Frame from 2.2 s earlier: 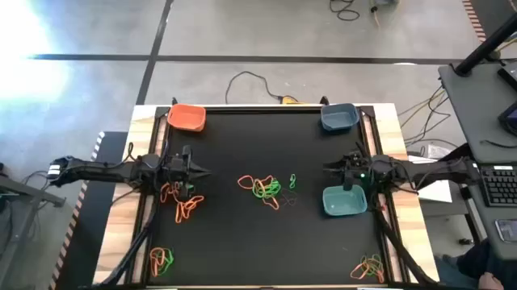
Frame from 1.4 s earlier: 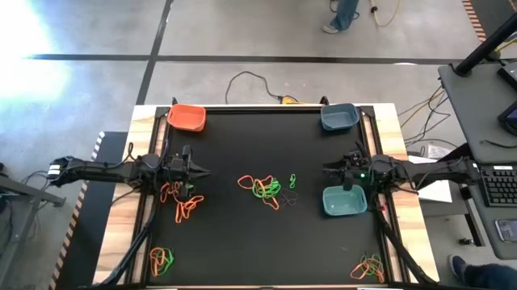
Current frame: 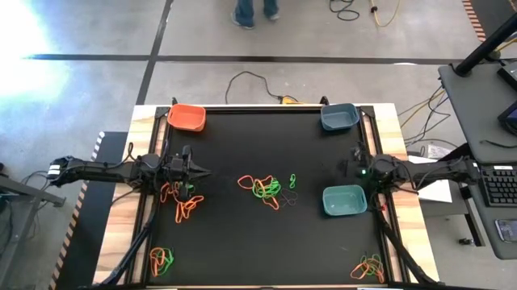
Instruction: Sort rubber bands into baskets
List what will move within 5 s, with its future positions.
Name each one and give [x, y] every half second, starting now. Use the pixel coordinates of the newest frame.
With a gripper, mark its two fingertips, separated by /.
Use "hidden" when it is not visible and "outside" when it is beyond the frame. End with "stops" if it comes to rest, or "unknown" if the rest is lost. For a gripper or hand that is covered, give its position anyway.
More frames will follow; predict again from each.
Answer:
light teal basket: [345, 200] [345, 200] [342, 197] [332, 185] [334, 184] [337, 183] [341, 182] stops
right gripper: [337, 168]/[337, 164] [317, 180]/[319, 172] [306, 197]/[307, 187] [316, 192]/[316, 184] [322, 183]/[322, 179] [329, 182]/[329, 177] [337, 180]/[336, 175] [341, 184]/[340, 178] [339, 217]/[334, 209] [355, 271]/[347, 265] [355, 268]/[350, 264]

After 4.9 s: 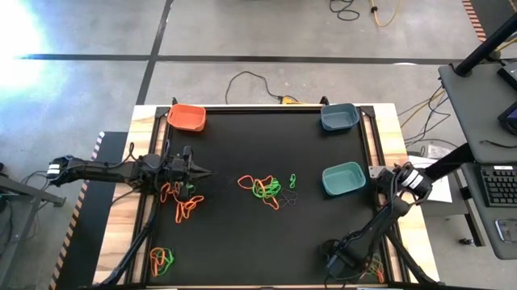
orange rubber band: [359, 271] [361, 270] hidden hidden hidden [347, 184] stops
right gripper: [355, 268]/[350, 264] [355, 266]/[352, 264] [339, 227]/[338, 225] [339, 188]/[339, 185] [341, 185]/[340, 180] [341, 211]/[338, 202] [348, 255]/[341, 248] [358, 265]/[352, 260] [357, 263]/[354, 261] [354, 260]/[352, 258] [341, 213]/[340, 210]

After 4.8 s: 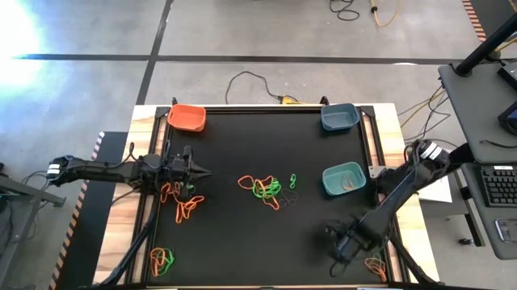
twisted green rubber band: [292, 181] [292, 181] [292, 181] [292, 181] hidden hidden hidden hidden hidden [333, 106] [336, 115]
left gripper: [213, 173]/[213, 172] [213, 173]/[213, 172] [213, 173]/[213, 172] [213, 173]/[213, 172] [213, 172]/[213, 171] [212, 171]/[212, 170] [211, 170]/[211, 169] [216, 165]/[216, 163] [222, 158]/[222, 156] [228, 151]/[228, 149] [237, 156]/[237, 154]
right gripper: [348, 246]/[347, 243] [330, 164]/[330, 161] [331, 146]/[333, 142] [333, 128]/[337, 124] [325, 135]/[329, 130] [311, 159]/[312, 153] [296, 182]/[296, 176] [304, 164]/[304, 159] [318, 135]/[318, 131] [331, 106]/[333, 104] [333, 115]/[337, 112]

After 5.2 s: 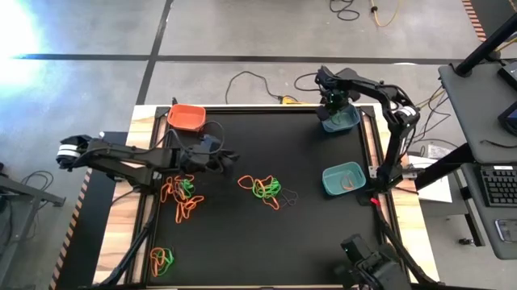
green rubber band: [272, 188] [272, 188] [272, 188] [272, 188] [272, 188] [276, 186] [279, 184] hidden [336, 118] [335, 119] hidden
left gripper: [240, 158]/[240, 155] [237, 159]/[237, 157] [235, 168]/[235, 165] [237, 184]/[238, 181] [242, 191]/[243, 188] [245, 192]/[246, 189] [246, 189]/[247, 185] [245, 181]/[246, 175] [239, 164]/[238, 157] [238, 157]/[237, 150] [228, 164]/[228, 156]
right gripper: [333, 118]/[338, 114] [327, 124]/[332, 119] [305, 167]/[305, 159] [283, 192]/[282, 184] [279, 191]/[278, 187] [283, 185]/[282, 183] [300, 164]/[299, 161] [331, 121]/[333, 118] [334, 119]/[338, 116] [334, 118]/[340, 113] [310, 142]/[312, 135]

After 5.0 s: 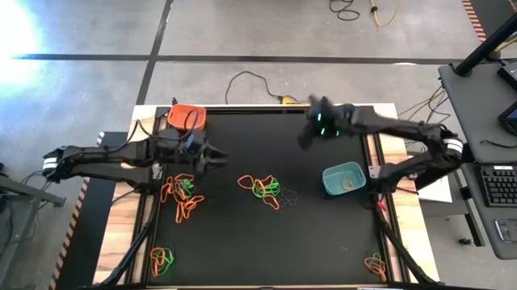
green rubber band: [271, 185] [271, 185] hidden hidden [291, 163] [336, 119] [341, 118] stops
left gripper: [228, 164]/[228, 155] [228, 176]/[227, 169] [228, 182]/[227, 176] [228, 183]/[228, 178] [233, 183]/[233, 177] [243, 186]/[244, 183] [242, 186]/[243, 183] [240, 185]/[241, 183] [248, 182]/[249, 177] [243, 198]/[243, 192] [238, 204]/[240, 198]
right gripper: [312, 139]/[314, 132] [284, 185]/[282, 177] [273, 188]/[272, 181] [276, 181]/[275, 179] [295, 158]/[295, 156] [334, 116]/[336, 114] [337, 117]/[339, 113] [333, 121]/[338, 115] [311, 167]/[312, 159] [287, 191]/[286, 183] [271, 196]/[270, 188]

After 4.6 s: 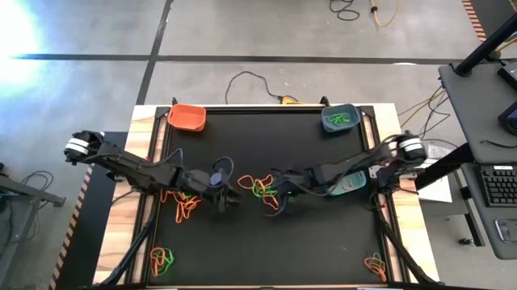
green rubber band: [260, 188] hidden hidden hidden hidden hidden [263, 182] hidden [340, 122] stops
orange rubber band: [261, 187] hidden hidden hidden hidden hidden [264, 170] stops
left gripper: [241, 203]/[242, 197] [238, 205]/[240, 199] [235, 206]/[237, 200] [232, 204]/[234, 198] [233, 197]/[235, 191] [232, 193]/[233, 187] [231, 191]/[232, 184] [228, 190]/[229, 184] [227, 183]/[227, 177] [228, 180]/[227, 174] [230, 178]/[229, 172]
right gripper: [280, 197]/[279, 188] [268, 196]/[267, 188] [261, 195]/[259, 189] [261, 191]/[260, 188] [264, 182]/[263, 180] [265, 179]/[265, 176] [280, 165]/[280, 162] [313, 136]/[313, 133] [333, 121]/[334, 119] [334, 119]/[338, 115] [320, 134]/[324, 127]

